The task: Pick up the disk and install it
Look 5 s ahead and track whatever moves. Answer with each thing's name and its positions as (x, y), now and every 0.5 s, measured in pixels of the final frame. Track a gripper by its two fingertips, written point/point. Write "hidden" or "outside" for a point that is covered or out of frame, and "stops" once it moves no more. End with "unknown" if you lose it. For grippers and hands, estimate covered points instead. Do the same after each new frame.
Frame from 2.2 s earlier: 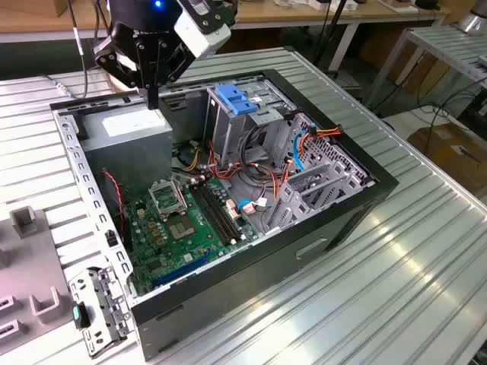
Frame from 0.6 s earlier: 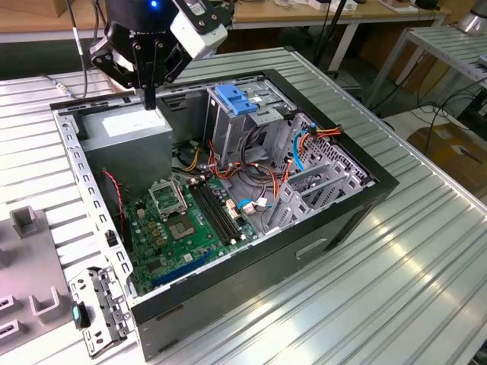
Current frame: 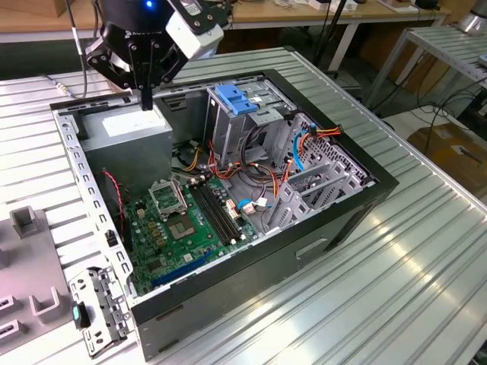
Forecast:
gripper: (149, 110)/(148, 110) (146, 111)/(146, 111) (144, 111)/(144, 111) (142, 111)/(142, 112) (140, 112)/(140, 112) (139, 112)/(138, 112) (137, 113)/(137, 113) (136, 113)/(135, 113) (131, 114)/(131, 114) (125, 115)/(125, 116) (116, 116)/(116, 116)

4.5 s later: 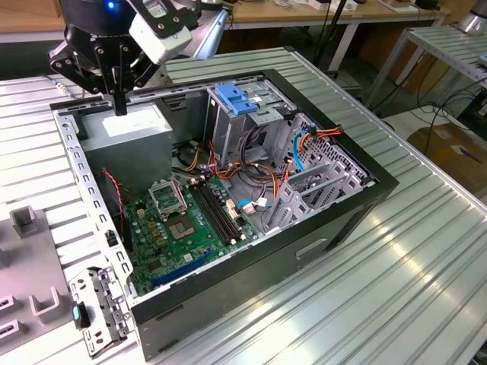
gripper: (125, 115)/(125, 116) (116, 116)/(116, 116) (109, 117)/(109, 117) (101, 118)/(101, 118) (94, 120)/(93, 120) (87, 122)/(86, 122) (77, 124)/(77, 124) (70, 125)/(70, 125) (64, 127)/(63, 127) (59, 128)/(58, 128) (59, 129)/(58, 129)

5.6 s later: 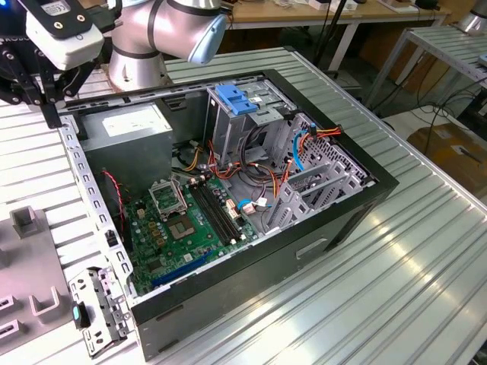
gripper: (58, 129)/(58, 129) (41, 133)/(41, 133) (21, 136)/(21, 136) outside outside outside outside outside outside outside outside

